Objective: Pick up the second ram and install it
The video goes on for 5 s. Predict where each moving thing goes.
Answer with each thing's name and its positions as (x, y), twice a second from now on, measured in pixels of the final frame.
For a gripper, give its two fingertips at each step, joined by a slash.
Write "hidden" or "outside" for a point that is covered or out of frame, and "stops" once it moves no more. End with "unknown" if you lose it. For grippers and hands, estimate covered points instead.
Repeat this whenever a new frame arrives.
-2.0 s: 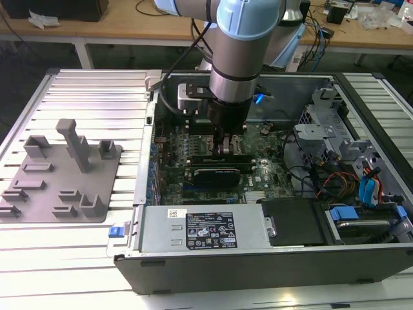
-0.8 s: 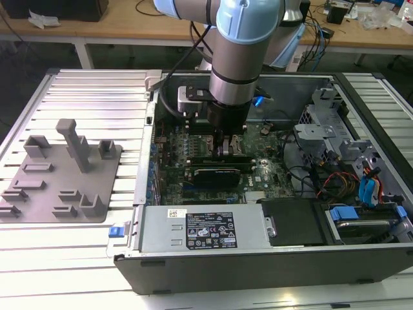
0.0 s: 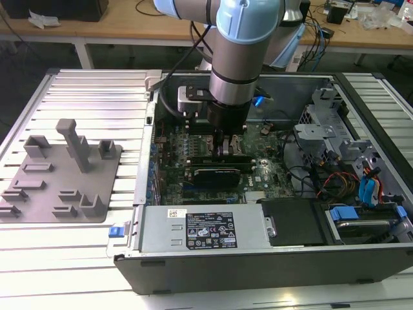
gripper: (214, 166)/(215, 169) (215, 161)/(215, 163) (218, 161)/(219, 163) (223, 160)/(224, 163) (224, 162)/(224, 162) (224, 161)/(224, 161) (224, 161)/(224, 161) (225, 161)/(225, 161) (225, 161)/(225, 161) (225, 161)/(225, 161) (236, 161)/(236, 161)

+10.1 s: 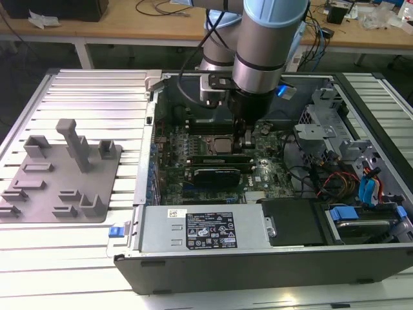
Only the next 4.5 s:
gripper: (233, 160)/(233, 160) (226, 160)/(226, 160) (218, 160)/(218, 160) (211, 161)/(211, 161) (208, 163)/(208, 163) (208, 164)/(208, 164) (208, 165)/(208, 165) (208, 166)/(208, 166) (208, 161)/(208, 161) (211, 161)/(211, 161)

